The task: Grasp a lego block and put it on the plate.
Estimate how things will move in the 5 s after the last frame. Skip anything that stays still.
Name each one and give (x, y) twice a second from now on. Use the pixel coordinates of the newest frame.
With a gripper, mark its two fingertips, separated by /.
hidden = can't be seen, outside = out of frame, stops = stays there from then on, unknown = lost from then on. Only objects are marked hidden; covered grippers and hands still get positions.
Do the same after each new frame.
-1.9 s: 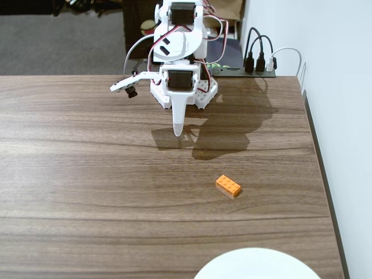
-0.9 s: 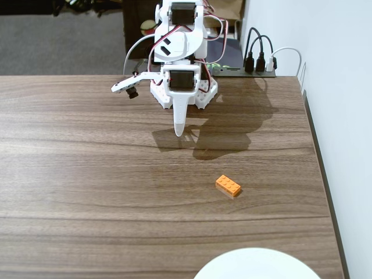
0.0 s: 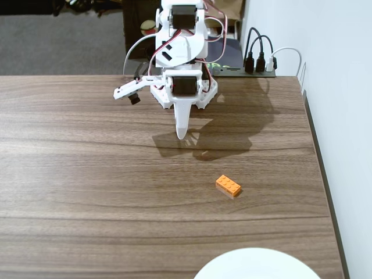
orange lego block: (228, 185) (228, 185) (228, 185) (228, 185) (228, 185) (228, 186) (227, 188) (225, 189) (233, 189) (238, 209) (243, 254)
gripper: (181, 138)/(181, 138) (176, 141)/(176, 141) (179, 148)/(179, 148) (187, 160)/(187, 160) (200, 171)/(210, 169) (219, 185)/(237, 177) (220, 192)/(237, 184) (220, 196)/(226, 193) (227, 196)/(234, 193) (238, 214)/(247, 212) (242, 261)/(251, 260)

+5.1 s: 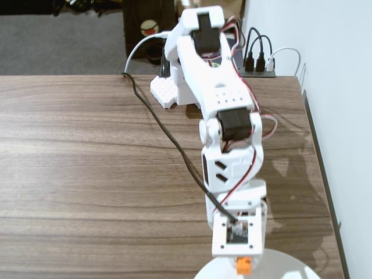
orange lego block: (244, 263) (245, 270) (248, 277) hidden hidden hidden hidden hidden hidden hidden hidden
gripper: (242, 268)/(251, 268) (244, 276)/(253, 276) (241, 278)/(257, 278) (237, 264)/(255, 265) (234, 208)/(234, 208) (218, 156)/(218, 156) (197, 144)/(197, 144) (182, 138)/(182, 138) (178, 135)/(178, 135) stops

